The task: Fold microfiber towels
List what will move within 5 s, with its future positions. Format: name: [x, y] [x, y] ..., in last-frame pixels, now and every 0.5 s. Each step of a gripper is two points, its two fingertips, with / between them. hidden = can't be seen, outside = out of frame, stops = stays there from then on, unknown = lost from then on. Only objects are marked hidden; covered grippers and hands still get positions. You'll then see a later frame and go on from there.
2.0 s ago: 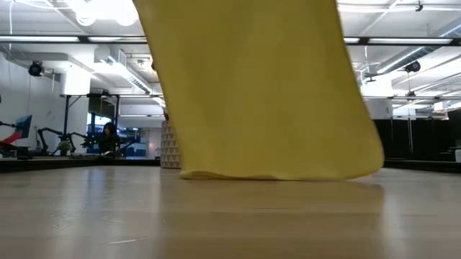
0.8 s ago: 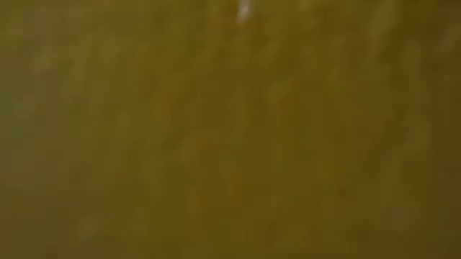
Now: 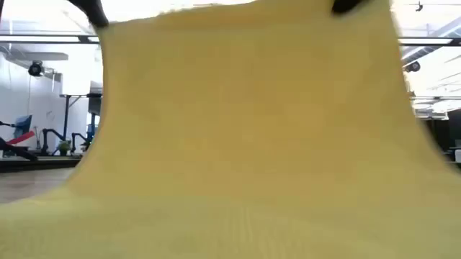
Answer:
yellow microfiber towel: [243, 144] [238, 180] [235, 189] stops
robot's left gripper: [108, 22]/[108, 22] [133, 102]/[133, 102] [158, 137]/[158, 137] [171, 141]/[171, 141] [171, 140]/[172, 141] [169, 129]/[168, 126] [147, 123]/[149, 114] [143, 30]/[139, 7] [86, 19]/outside [76, 128]/[40, 126] [40, 192]/outside
robot's right gripper: [341, 11]/[341, 11] [315, 112]/[315, 112] [295, 143]/[295, 143] [289, 149]/[289, 150] [288, 149]/[291, 150] [292, 90]/[293, 98] [333, 71]/[331, 90] [374, 10]/[369, 34] outside/[390, 6] outside/[416, 15] outside/[416, 25]

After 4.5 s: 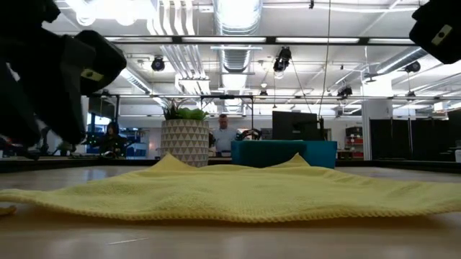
yellow microfiber towel: [233, 189] [233, 189] [233, 189] [233, 189] [233, 189] [233, 189] [233, 189] [232, 189] [235, 183] [236, 145] [251, 148]
robot's left gripper: [76, 128]/[40, 126] [40, 192]/outside [22, 235]/outside [7, 242]/[7, 243] [10, 235]/[9, 235] [11, 230]/[11, 230] [14, 227]/[14, 227] [14, 226]/[13, 226] [24, 166]/[23, 166] outside [90, 91]/[90, 91]
robot's right gripper: outside/[416, 15] outside/[416, 25] outside/[417, 25] outside/[416, 21] outside/[429, 28] outside/[428, 148] outside/[420, 223] outside/[457, 235] outside outside [442, 97]/[442, 97]

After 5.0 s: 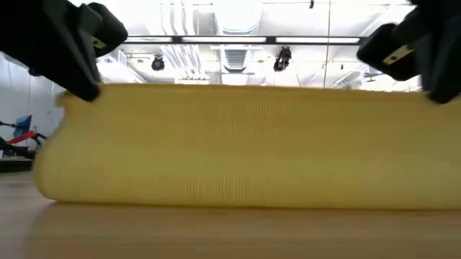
yellow microfiber towel: [251, 148] [254, 157] [257, 166] [256, 169] [253, 169] [251, 169] [247, 167] [243, 169] [243, 169] [245, 171] [247, 175]
robot's left gripper: [90, 91]/[90, 91] [148, 109]/[148, 109] [172, 132]/[172, 132] [178, 141]/[178, 141] [187, 144]/[187, 144] [180, 148]/[180, 148] [183, 146]/[183, 146] [179, 139]/[181, 143] [187, 158]/[184, 160] [168, 177]/[169, 177] [212, 163]/[218, 154]
robot's right gripper: [442, 97]/[442, 97] [362, 116]/[362, 116] [334, 139]/[334, 139] [319, 146]/[319, 146] [311, 147]/[311, 147] [309, 148]/[309, 148] [305, 148]/[305, 148] [303, 143]/[305, 143] [288, 104]/[292, 112] [312, 84]/[312, 94] [339, 67]/[337, 81]

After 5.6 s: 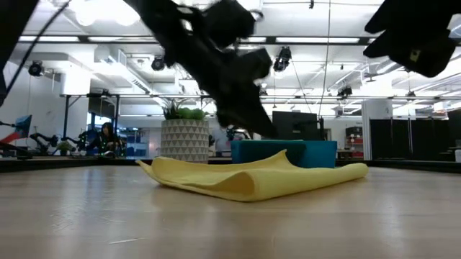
yellow microfiber towel: [249, 178] [241, 177] [232, 177] [223, 177] [214, 177] [212, 177] [212, 176] [210, 177] [205, 178] stops
robot's left gripper: [272, 136]/[272, 136] [286, 169]/[286, 169] [231, 179]/[231, 179] [241, 120]/[241, 120] [152, 165]/[152, 165] [144, 175]/[144, 175] [163, 155]/[163, 155] [183, 139]/[183, 139] [136, 195]/[136, 195] [139, 194]/[139, 194] [143, 193]/[143, 193]
robot's right gripper: [365, 35]/[364, 54] [346, 23]/[348, 41] [335, 32]/[337, 45] [328, 46]/[326, 59] [301, 120]/[291, 124] [314, 167]/[288, 157] [299, 191]/[273, 177] [294, 200]/[267, 186] [301, 203]/[272, 190] [291, 205]/[270, 192] [278, 198]/[278, 198]

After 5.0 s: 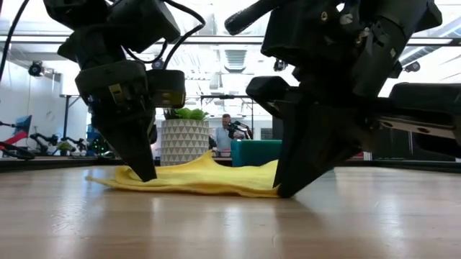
yellow microfiber towel: [204, 178] [206, 178] [214, 176] [222, 152] [204, 152] [220, 162] [227, 166] [229, 163] [223, 161] [211, 162] [205, 163]
robot's left gripper: [143, 193]/[143, 193] [157, 161]/[157, 161] [181, 171]/[181, 171] [163, 182]/[163, 182] [151, 185]/[151, 185] [177, 147]/[177, 147] [162, 184]/[162, 184] [154, 192]/[154, 192] [149, 195]/[149, 195] [146, 196]/[146, 196] [142, 198]/[142, 198]
robot's right gripper: [278, 198]/[278, 198] [281, 190]/[281, 190] [304, 174]/[304, 174] [293, 64]/[293, 64] [270, 99]/[270, 99] [280, 114]/[280, 114] [274, 125]/[274, 125] [275, 142]/[275, 142] [260, 138]/[260, 138] [245, 147]/[245, 147] [210, 153]/[210, 153]

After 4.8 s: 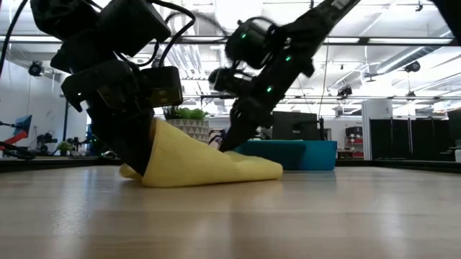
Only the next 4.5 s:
yellow microfiber towel: [200, 163] [213, 163] [226, 163] [239, 163] [238, 167] [238, 170] [241, 170] stops
robot's left gripper: [143, 197]/[143, 197] [141, 198]/[141, 198] [156, 171]/[156, 171] [196, 145]/[196, 145] [190, 182]/[190, 182] [192, 180]/[192, 180] [192, 180]/[192, 180] [191, 180]/[191, 180] [191, 180]/[191, 180] [200, 160]/[200, 160]
robot's right gripper: [221, 150]/[221, 150] [226, 154]/[226, 154] [314, 138]/[314, 138] [291, 105]/[291, 105] [263, 127]/[263, 127] [278, 159]/[278, 159] [285, 165]/[285, 165] [282, 160]/[282, 160] [286, 162]/[288, 161] [261, 112]/[265, 119]

